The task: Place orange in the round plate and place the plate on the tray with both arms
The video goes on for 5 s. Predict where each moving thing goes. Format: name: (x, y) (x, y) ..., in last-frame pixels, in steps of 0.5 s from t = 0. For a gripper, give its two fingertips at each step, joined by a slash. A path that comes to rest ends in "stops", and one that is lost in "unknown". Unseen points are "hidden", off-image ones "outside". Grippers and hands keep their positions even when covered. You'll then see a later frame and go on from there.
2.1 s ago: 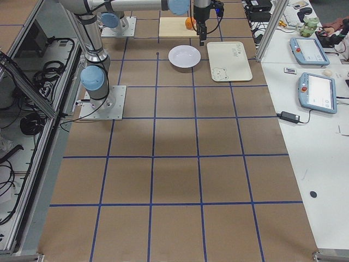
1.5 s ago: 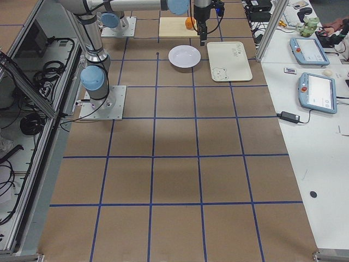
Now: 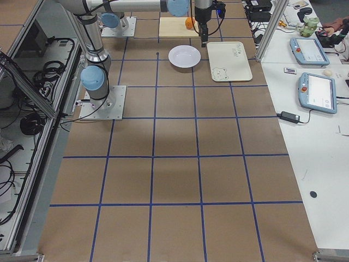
orange: (190, 23) (190, 23) (190, 23) (190, 23) (190, 23) (190, 23) (190, 25) (188, 31) (181, 46) (179, 54) (180, 56)
left gripper: outside outside outside outside outside (189, 25)/(190, 21) (189, 27)/(190, 23) (187, 34)/(188, 29) (181, 49)/(182, 44) (179, 57)/(180, 52) (179, 59)/(181, 54)

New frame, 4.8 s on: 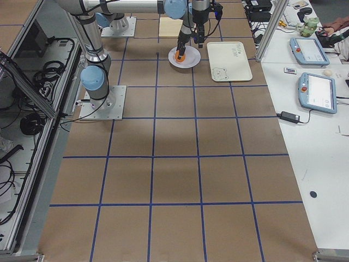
white round plate: (184, 56) (184, 56) (184, 56) (184, 56) (184, 56) (184, 56) (184, 56) (185, 56) (186, 55) (200, 55) (215, 56)
right gripper: (200, 48)/(200, 43) (197, 57)/(197, 52) (195, 65)/(195, 60) (192, 73)/(192, 68) (187, 76)/(187, 70) (185, 74)/(186, 69) (183, 73)/(185, 68) (184, 71)/(185, 67) (185, 70)/(186, 67) (198, 70)/(199, 66) (213, 70)/(214, 67)

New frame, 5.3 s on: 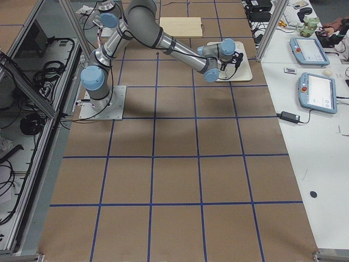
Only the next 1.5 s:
right gripper: (222, 70)/(224, 67) (225, 73)/(226, 69) (228, 76)/(229, 71) (229, 77)/(231, 71)

